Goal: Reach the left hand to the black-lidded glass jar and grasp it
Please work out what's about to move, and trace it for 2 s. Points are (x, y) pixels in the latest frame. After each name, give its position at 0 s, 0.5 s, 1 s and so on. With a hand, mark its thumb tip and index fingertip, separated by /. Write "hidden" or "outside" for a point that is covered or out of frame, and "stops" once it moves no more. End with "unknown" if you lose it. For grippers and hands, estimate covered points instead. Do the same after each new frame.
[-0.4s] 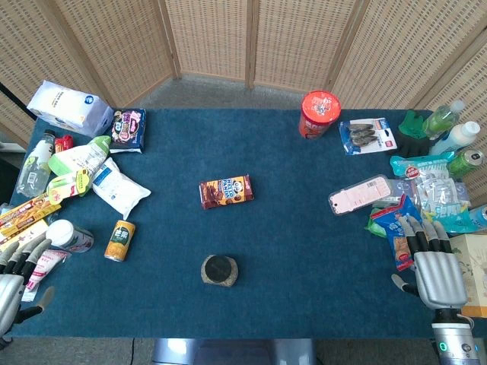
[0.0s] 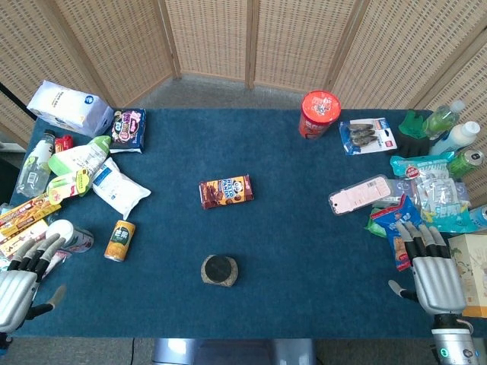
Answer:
black-lidded glass jar: (219, 271) (219, 271) (219, 271) (219, 268) (221, 259)
left robot hand: (63, 287)/(64, 240) (130, 299)/(145, 243) (189, 292)/(205, 240) (212, 288)/(229, 241) (218, 275)/(231, 241)
right robot hand: (390, 281)/(398, 223) (389, 287)/(395, 227) (396, 294)/(406, 233) (399, 298)/(412, 237) (398, 300)/(412, 238)

